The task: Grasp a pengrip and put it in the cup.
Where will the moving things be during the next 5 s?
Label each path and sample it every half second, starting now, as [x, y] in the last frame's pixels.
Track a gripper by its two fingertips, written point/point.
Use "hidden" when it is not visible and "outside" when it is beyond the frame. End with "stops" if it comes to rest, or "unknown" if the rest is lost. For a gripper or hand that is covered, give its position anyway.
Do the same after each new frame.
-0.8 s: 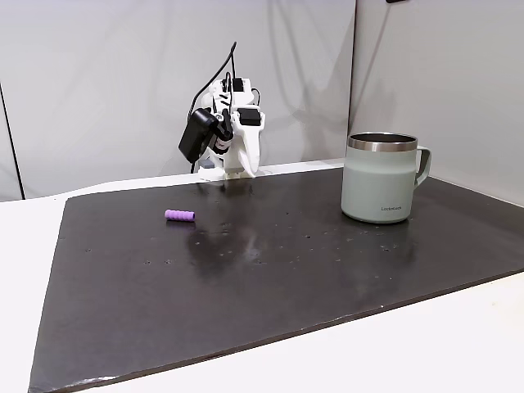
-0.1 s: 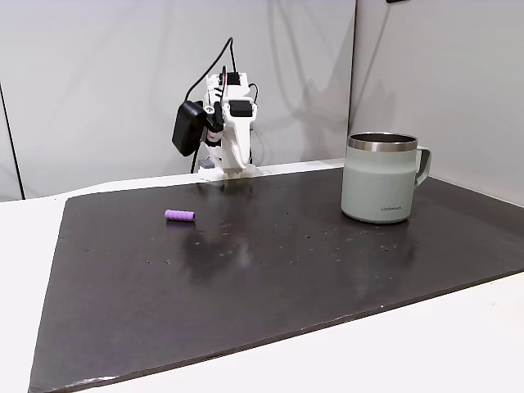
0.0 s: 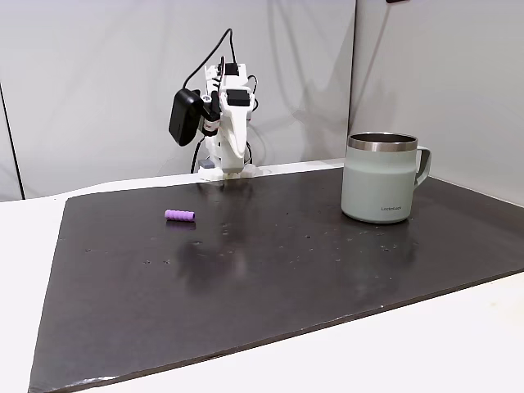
purple ribbed pen grip: [180, 215] [180, 215] [180, 215] [180, 215] [180, 215] [181, 215] [185, 202] [225, 146] [299, 98] [348, 95] [370, 104]
white robot gripper: [242, 157]/[239, 157] [206, 139]/[207, 139] [175, 161]/[181, 161] [176, 198]/[180, 193] [173, 220]/[177, 211] [171, 221]/[174, 215] [176, 208]/[178, 204] [217, 151]/[216, 149] [293, 101]/[289, 102] [344, 98]/[339, 99] [366, 108]/[361, 109]

